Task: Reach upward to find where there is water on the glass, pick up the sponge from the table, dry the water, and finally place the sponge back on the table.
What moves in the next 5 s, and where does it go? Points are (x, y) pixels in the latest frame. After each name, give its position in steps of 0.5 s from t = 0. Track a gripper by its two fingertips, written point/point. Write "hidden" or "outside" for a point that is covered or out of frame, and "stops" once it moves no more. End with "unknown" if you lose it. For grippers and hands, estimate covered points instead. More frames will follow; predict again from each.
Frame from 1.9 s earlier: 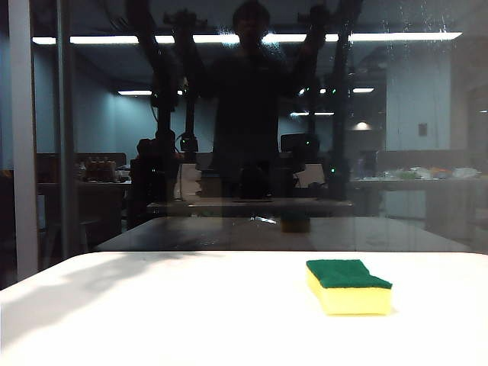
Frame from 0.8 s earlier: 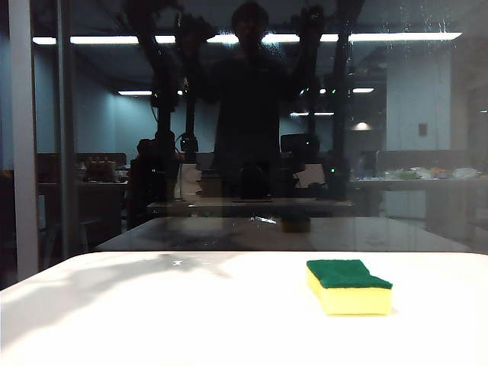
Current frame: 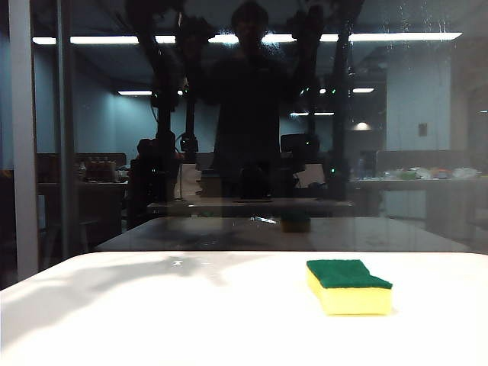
robot's right gripper: outside outside outside outside outside outside outside (379, 20)/(415, 38) (370, 110)/(407, 126) (350, 169)/(388, 185) (349, 216)/(392, 233)

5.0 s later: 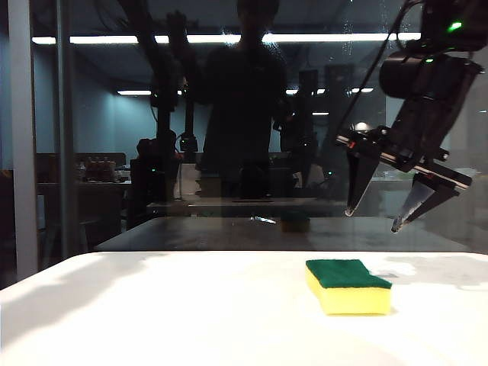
green and yellow sponge: (348, 287) (348, 287) (348, 288) (337, 285) (344, 280) (352, 235) (348, 199) (356, 87) hidden hidden hidden
robot's right gripper: (348, 216)/(391, 232) (332, 248)/(378, 268) (331, 258)/(379, 274) (316, 284)/(359, 299) (329, 295)/(332, 296) (339, 244)/(342, 245) (335, 202)/(337, 203) (339, 103)/(341, 104) outside outside outside

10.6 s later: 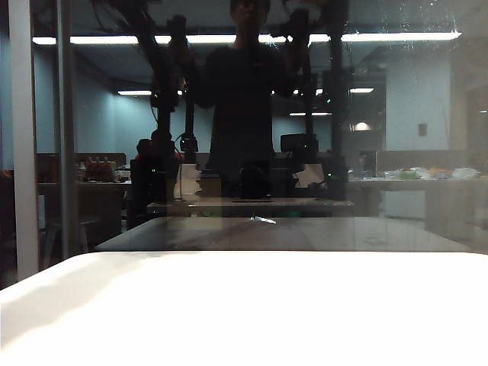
green and yellow sponge: hidden hidden hidden hidden hidden hidden hidden hidden hidden (468, 59) (417, 156)
robot's right gripper: outside outside outside outside outside outside outside outside outside (455, 70)/(458, 71) (390, 164)/(392, 165)

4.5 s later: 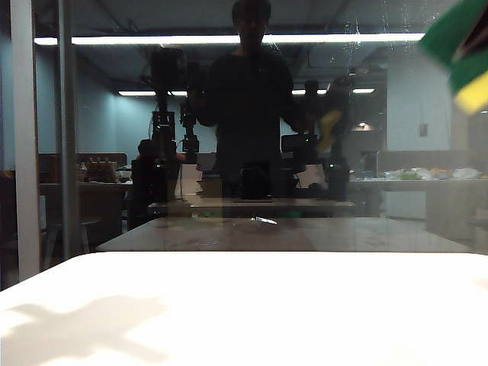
green and yellow sponge: (471, 52) (420, 151) (376, 219) (358, 252) (344, 279) (343, 288) (369, 299) (376, 302) stops
robot's right gripper: (458, 63)/(461, 65) (395, 158)/(398, 160) (342, 229)/(345, 230) (341, 260)/(343, 261) (327, 259)/(348, 271) (333, 270)/(371, 288) (335, 259)/(385, 278) (357, 228)/(407, 238) (430, 150)/(465, 155) outside outside

